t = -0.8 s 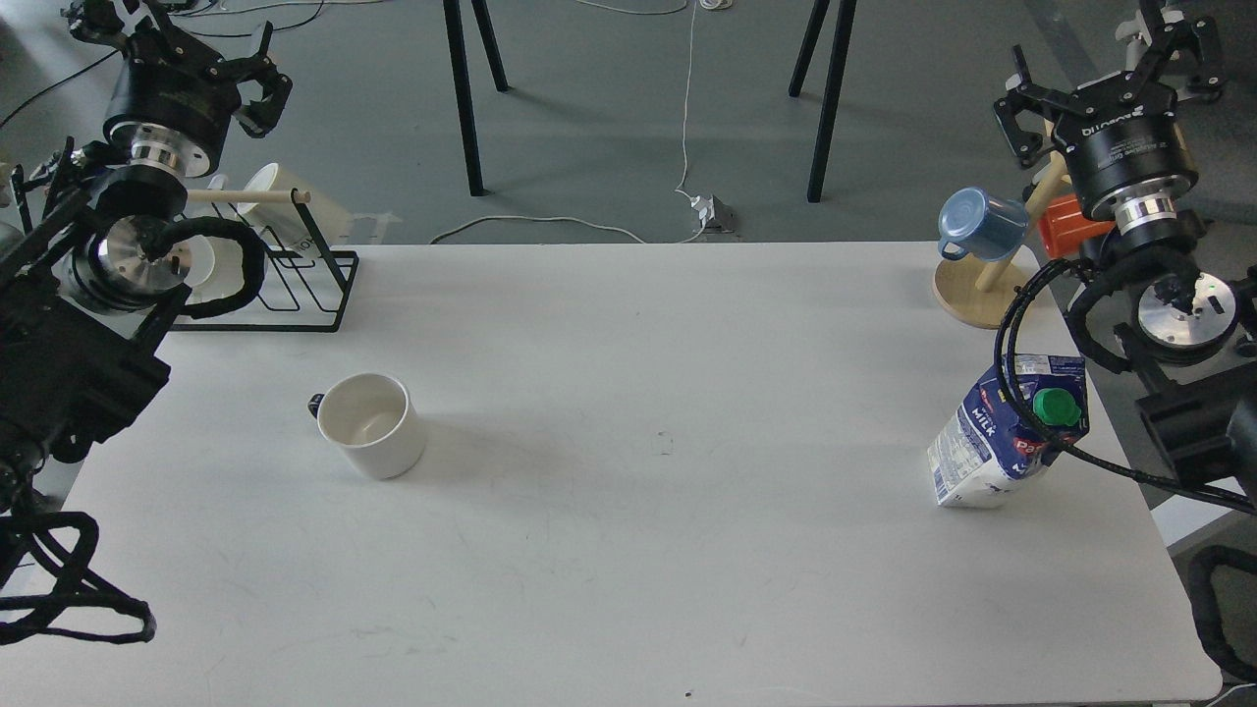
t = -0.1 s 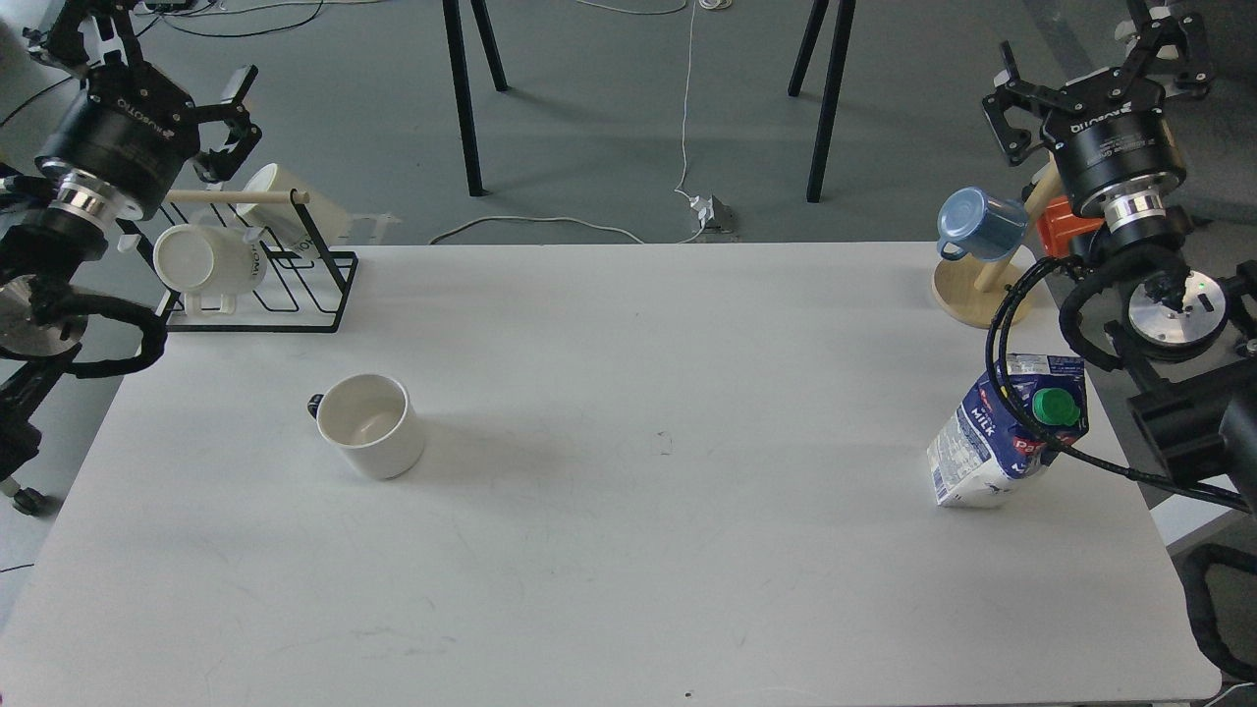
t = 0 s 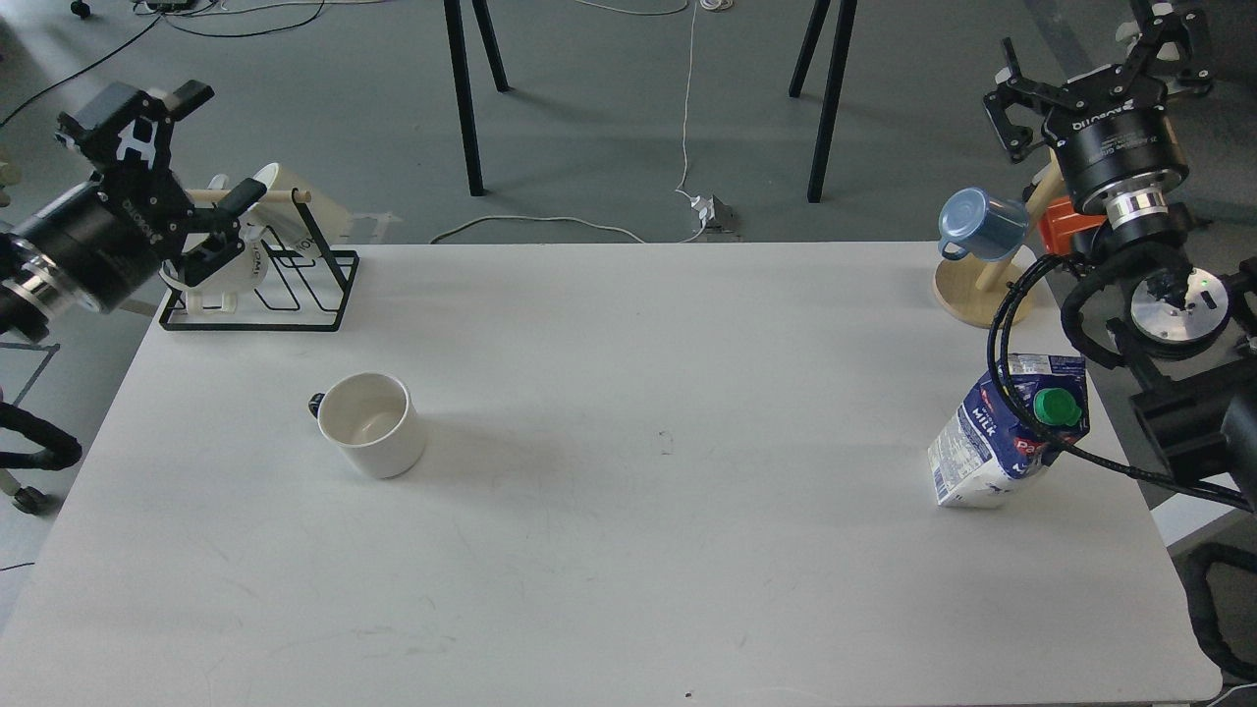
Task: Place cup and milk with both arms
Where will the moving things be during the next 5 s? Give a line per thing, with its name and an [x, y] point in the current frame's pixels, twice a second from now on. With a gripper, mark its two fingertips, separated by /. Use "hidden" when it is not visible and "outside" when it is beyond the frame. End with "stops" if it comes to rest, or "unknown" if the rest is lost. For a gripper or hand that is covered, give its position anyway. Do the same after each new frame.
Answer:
white mug with black handle: [369, 424] [369, 424] [369, 424] [385, 420] [458, 389] [591, 390] [677, 439] [678, 452] stops
robot's left gripper: [204, 93]/[254, 178] [300, 294]/[253, 295] [354, 382]/[315, 360] [373, 384]/[366, 379] [394, 341]/[392, 339] [582, 324]/[580, 322] [666, 397]/[662, 393] [692, 401]/[655, 367] [626, 94]/[591, 140] outside/[388, 41] [220, 34]/[319, 93]
robot's right gripper: outside/[1006, 40] outside/[1013, 43] outside/[1017, 40] outside/[1018, 40] outside/[1032, 35] outside/[1049, 31] outside/[1062, 33] outside/[1066, 50] [1234, 46]/[1106, 101] outside/[1135, 295] [1159, 501]/[1053, 514]

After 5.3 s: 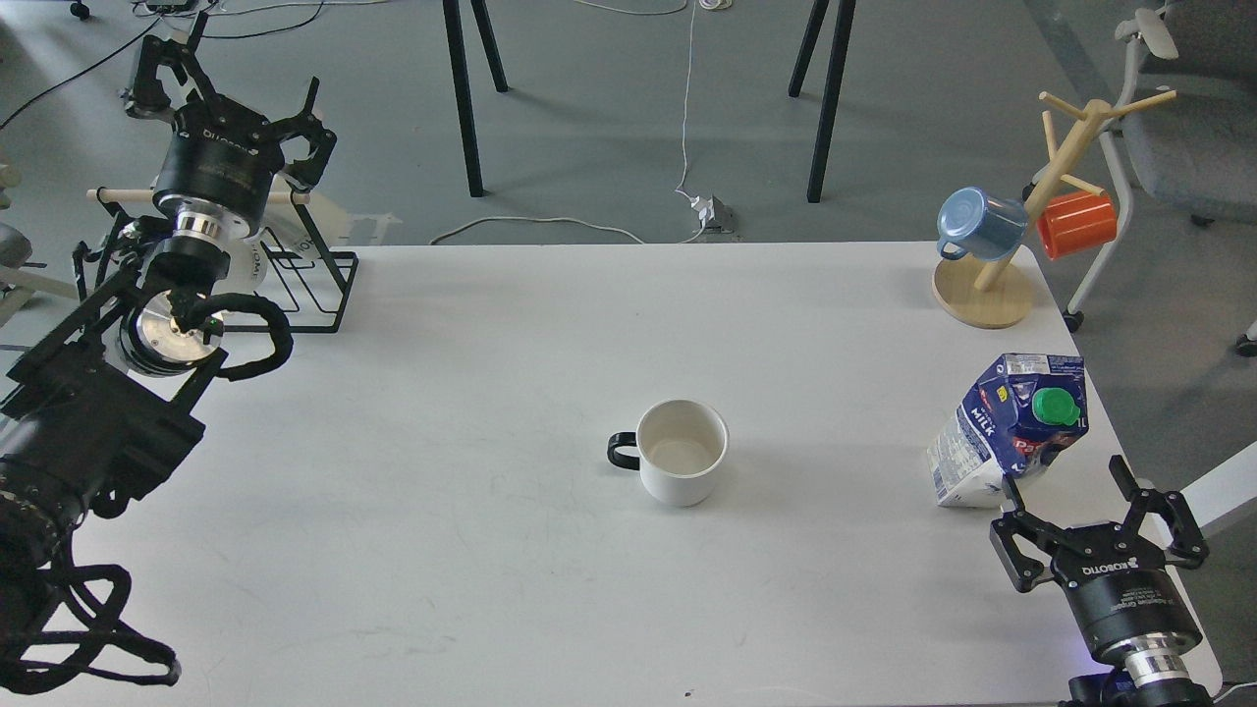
white mug with black handle: [678, 452] [678, 452] [678, 452] [678, 452] [678, 452] [662, 454] [640, 458] stops
blue and white milk carton: [1004, 432] [993, 428] [977, 423] [957, 419] [864, 410] [778, 417] [749, 436] [759, 447] stops
robot's left gripper: [222, 33]/[321, 92] [212, 37]/[310, 96] [206, 43]/[304, 103] [210, 45]/[306, 105] [208, 45]/[304, 105] [204, 59]/[298, 117] [205, 64]/[299, 122] [201, 62]/[295, 121] [202, 62]/[296, 121] [211, 67]/[305, 125] [217, 69]/[310, 126]
robot's right gripper: [1111, 464]/[1011, 479] [1028, 447]/[943, 465] [1003, 429]/[957, 439] [991, 430]/[954, 439] [909, 419]/[874, 433] [775, 434]/[742, 451] [794, 431]/[730, 465] [810, 444]/[732, 485] [879, 522]/[803, 571] [1112, 305]/[1006, 352] [1125, 76]/[1009, 124]

